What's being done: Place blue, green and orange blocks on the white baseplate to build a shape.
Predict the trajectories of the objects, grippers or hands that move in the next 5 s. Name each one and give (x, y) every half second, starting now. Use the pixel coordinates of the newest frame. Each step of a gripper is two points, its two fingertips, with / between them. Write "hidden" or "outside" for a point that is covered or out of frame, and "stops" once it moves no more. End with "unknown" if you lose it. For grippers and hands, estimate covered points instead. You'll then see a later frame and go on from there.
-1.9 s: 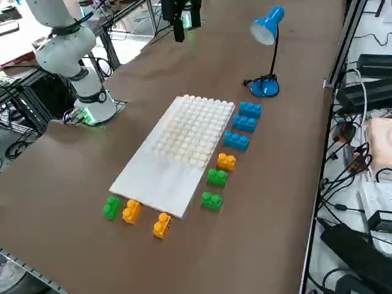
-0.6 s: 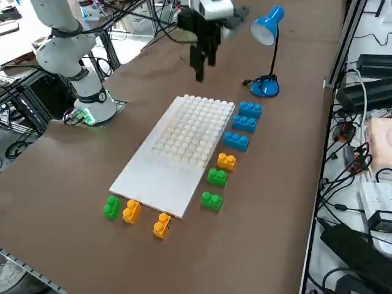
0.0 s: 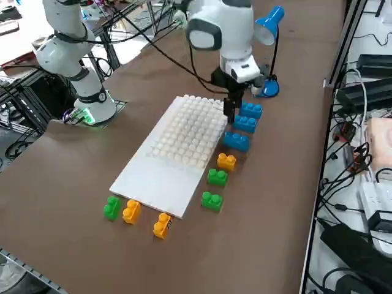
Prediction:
blue block: (236, 141) (236, 141) (236, 141) (236, 141) (236, 139) (235, 137) (233, 117) (213, 107) (192, 106) (178, 111) (168, 122)
gripper: (230, 123)/(239, 108) (240, 137)/(247, 121) (236, 146)/(243, 130) (233, 148)/(241, 134) (236, 145)/(239, 139) (235, 142)/(238, 136) (235, 120)/(238, 114) (213, 108)/(216, 102) (189, 106)/(192, 100) (178, 113)/(181, 108) (169, 123)/(173, 117)

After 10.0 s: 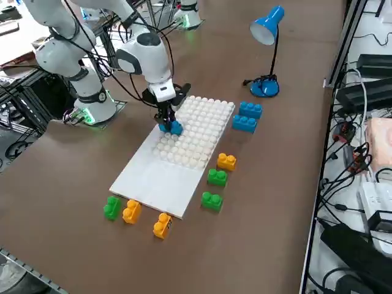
blue block: (244, 124) (244, 124) (244, 124) (244, 124) (244, 124) (244, 124) (244, 124) (244, 124) (245, 124) (244, 122) (238, 115)
gripper: (169, 130)/(173, 124) (170, 131)/(174, 126) (169, 133)/(177, 119) (174, 114)/(184, 99) (204, 111)/(214, 97) (232, 122)/(242, 108) (242, 127)/(251, 114) (241, 127)/(251, 115) (241, 127)/(246, 120) (244, 125)/(247, 120) (252, 108)/(252, 103)

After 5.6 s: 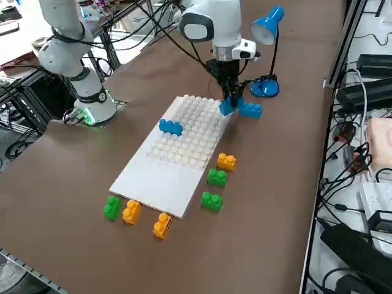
blue block: (232, 105) (213, 107) (199, 114) (192, 119) (189, 121) (187, 123) stops
gripper: (233, 106)/(228, 102) (216, 107)/(209, 104) (200, 115)/(193, 113) (193, 119)/(187, 116) (191, 120)/(184, 118) (189, 122)/(183, 120) (189, 123)/(183, 121) (189, 126)/(183, 124) (189, 126)/(184, 124) (192, 127)/(183, 124) (197, 118)/(181, 112)

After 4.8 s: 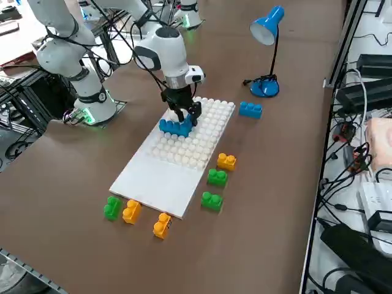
green block: (217, 178) (217, 178) (217, 178) (217, 178) (217, 178) (217, 178) (217, 178) (217, 178) (217, 178) (218, 178) (209, 148)
gripper: (194, 126)/(183, 122) (201, 108)/(185, 101) (216, 117)/(204, 107) (241, 143)/(229, 130) (235, 155)/(236, 137) (227, 158)/(239, 141) (215, 172)/(229, 155) (209, 182)/(220, 165) (208, 184)/(217, 170) (212, 181)/(216, 174) (218, 158)/(222, 151)

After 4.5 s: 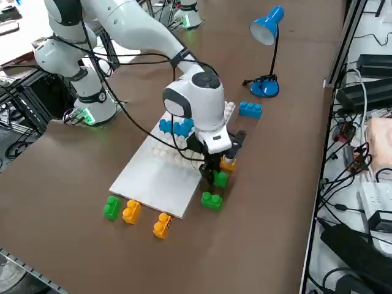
green block: (218, 178) (209, 148) (200, 117) (190, 101) (178, 99) (175, 103) (174, 108) (175, 111) (176, 114) stops
gripper: (212, 181)/(216, 174) (218, 158)/(222, 151) (203, 113)/(207, 107) (180, 100)/(183, 94) (171, 99)/(175, 94) (168, 104)/(173, 99) (170, 111)/(174, 106) (171, 114)/(175, 109) (172, 116)/(176, 112) (174, 119)/(178, 114) (174, 119)/(178, 114)

